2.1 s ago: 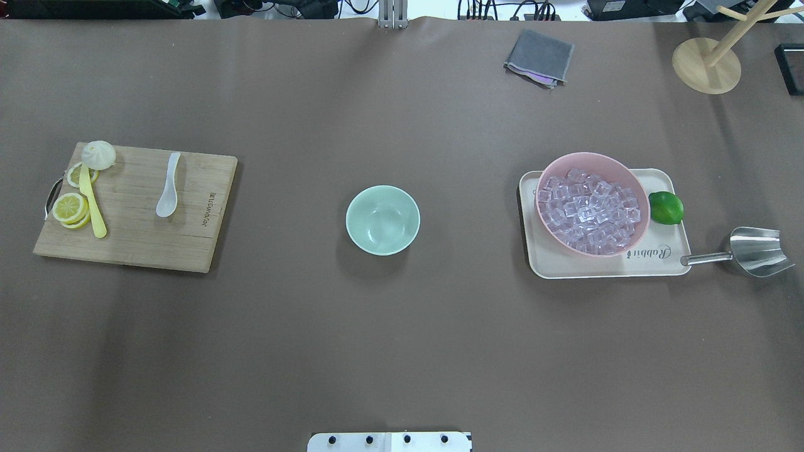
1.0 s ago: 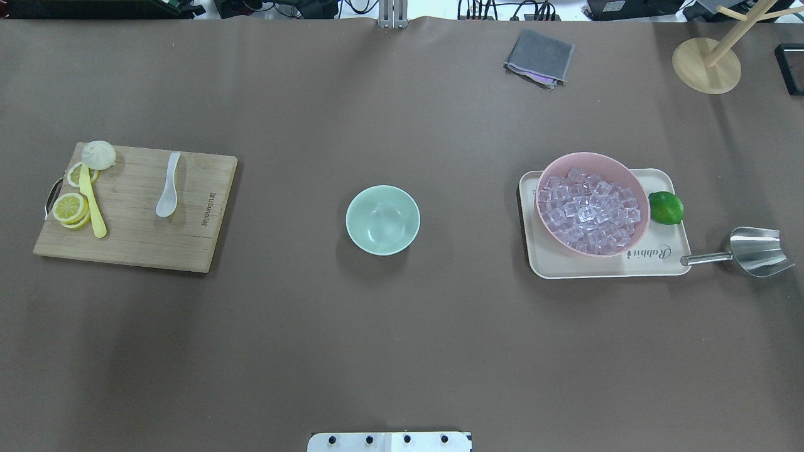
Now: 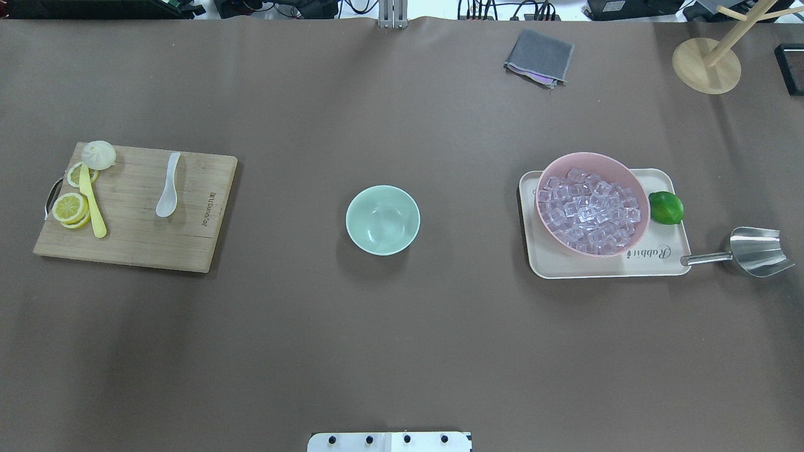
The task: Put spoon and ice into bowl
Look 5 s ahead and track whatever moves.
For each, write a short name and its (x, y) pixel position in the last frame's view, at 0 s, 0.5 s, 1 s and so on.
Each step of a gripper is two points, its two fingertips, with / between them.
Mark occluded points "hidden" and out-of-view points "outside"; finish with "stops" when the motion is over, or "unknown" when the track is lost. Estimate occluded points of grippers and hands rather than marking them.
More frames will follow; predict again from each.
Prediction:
white ceramic spoon: (167, 188) (167, 188) (167, 188) (167, 188) (167, 188) (167, 188) (183, 183) (208, 175) (294, 190) (361, 203) (369, 207)
robot's left gripper: outside outside outside/(8, 158) (81, 163)/(120, 160) (136, 169)/(173, 168) (155, 178)/(188, 177) (170, 180)/(181, 180) (209, 163)/(217, 162) (298, 170)/(306, 168) (361, 188)/(369, 186) (380, 192)/(389, 190)
robot's right gripper: outside outside (787, 159)/outside (716, 170)/(757, 166) (644, 170)/(688, 166) (605, 175)/(650, 173) (596, 175)/(642, 173) (582, 182)/(628, 178) (570, 202)/(612, 195) (574, 210)/(611, 204) (572, 218)/(601, 212)

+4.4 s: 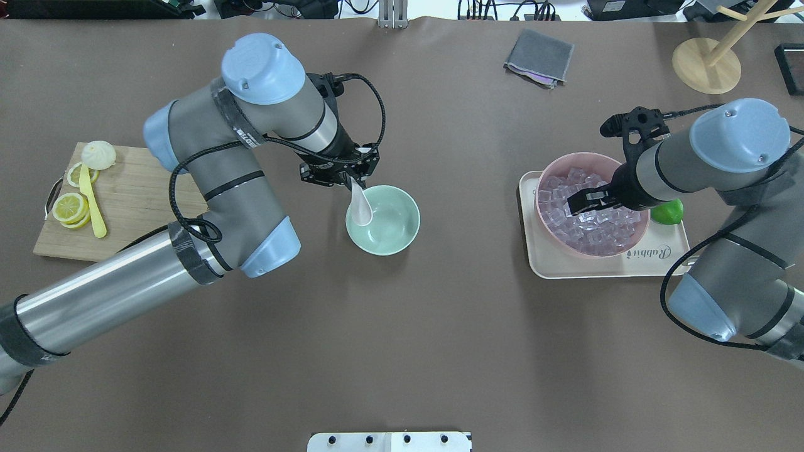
white ceramic spoon: (359, 202) (367, 206) (375, 209) (382, 213) stops
clear ice cube: (568, 210) (567, 210) (566, 210) (565, 210) (479, 191) (403, 215) (383, 241) stops
robot's left gripper: (350, 185)/(358, 183) (377, 191)/(385, 189) (373, 190)/(399, 183) (316, 164)/(362, 152) (161, 147)/(205, 143) (58, 143)/(100, 145) (41, 140)/(84, 144) outside/(27, 130) outside outside outside
robot's right gripper: (573, 209)/(611, 202) (572, 215)/(604, 210) (576, 221)/(595, 217) (568, 217)/(581, 215) (488, 196)/(502, 195) (394, 215)/(408, 215) (389, 215)/(423, 218) (540, 171)/(587, 169) (734, 152)/(778, 138) outside outside

